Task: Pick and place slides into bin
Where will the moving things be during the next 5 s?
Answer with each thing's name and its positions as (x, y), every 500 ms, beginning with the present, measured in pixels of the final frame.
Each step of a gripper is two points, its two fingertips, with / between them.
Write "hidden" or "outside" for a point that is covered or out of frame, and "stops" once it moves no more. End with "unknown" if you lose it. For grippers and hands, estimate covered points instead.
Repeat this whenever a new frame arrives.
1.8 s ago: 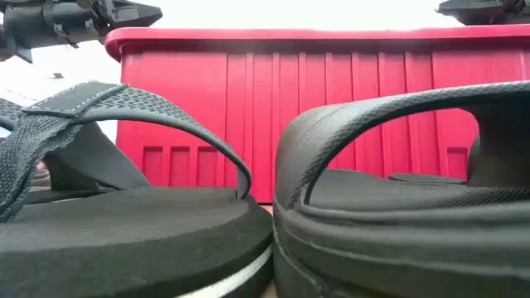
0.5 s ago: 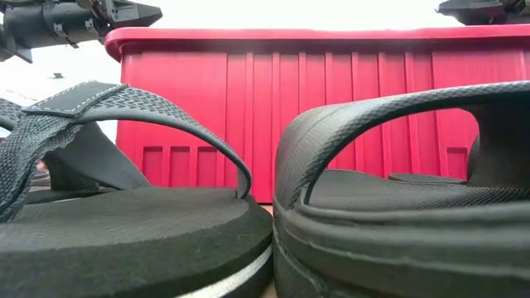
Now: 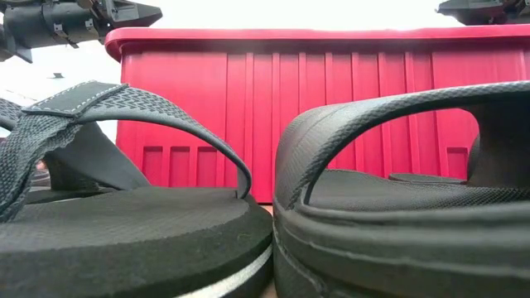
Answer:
left gripper: (161, 11)/(161, 16) (161, 11)/(161, 16) (161, 11)/(161, 16) (161, 11)/(161, 16) (155, 6)/(157, 10) (147, 0)/(149, 1) outside outside outside outside outside
right gripper: (440, 6)/(438, 12) (440, 6)/(438, 12) (439, 4)/(438, 9) (439, 3)/(437, 7) (437, 1)/(436, 4) (435, 0)/(433, 2) outside outside outside outside outside

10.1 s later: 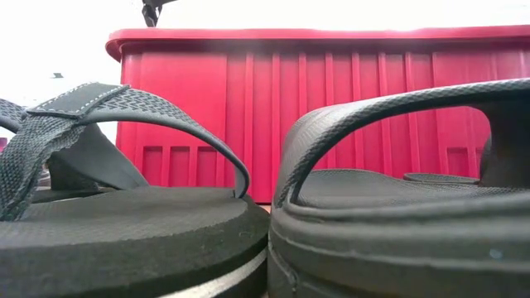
black slide sandal: hidden hidden hidden hidden (383, 12) (384, 17) (386, 23) (389, 30) (396, 37) hidden hidden
right gripper: outside outside outside outside outside outside outside (385, 27)/(393, 30) (394, 30)/(402, 33) (404, 29)/(413, 33) (407, 29)/(417, 32)

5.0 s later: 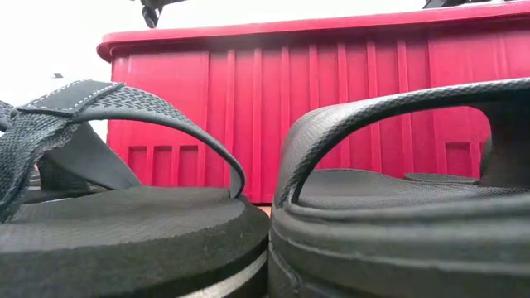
right gripper: (407, 29)/(417, 32) (402, 27)/(412, 31) (409, 27)/(419, 31) (417, 25)/(427, 28) (417, 25)/(427, 28) (412, 26)/(422, 30) (388, 43)/(400, 46) (388, 45)/(402, 47) (388, 46)/(409, 48) (393, 46)/(420, 48) (395, 44)/(424, 46)

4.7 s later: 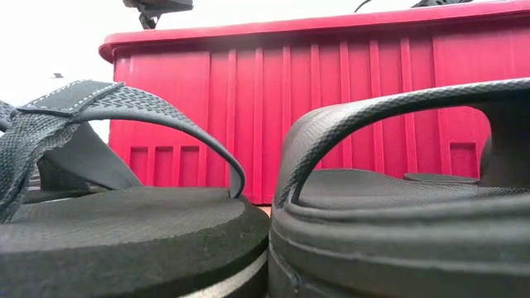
left gripper: (191, 3)/(192, 8) (192, 3)/(192, 8) (192, 3)/(193, 8) (193, 0)/(194, 4) outside outside outside (198, 26)/(196, 30) (207, 23)/(205, 27) (206, 13)/(206, 15) (203, 0)/(205, 0)
right gripper: (396, 46)/(424, 48) (395, 43)/(424, 45) (394, 41)/(424, 42) (377, 25)/(407, 26) outside (426, 9)/(433, 12) (403, 19)/(414, 22) (394, 22)/(406, 25) (401, 18)/(411, 22) outside outside

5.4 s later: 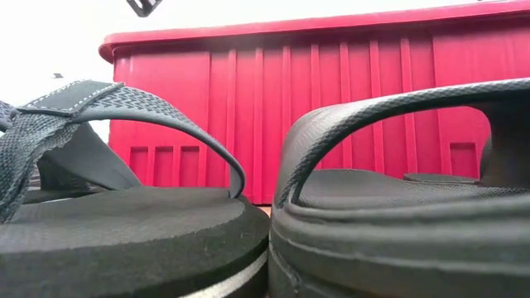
red plastic bin: (319, 108) (319, 108) (319, 108) (319, 108) (319, 108) (319, 108) (321, 109) (325, 111) (329, 113) stops

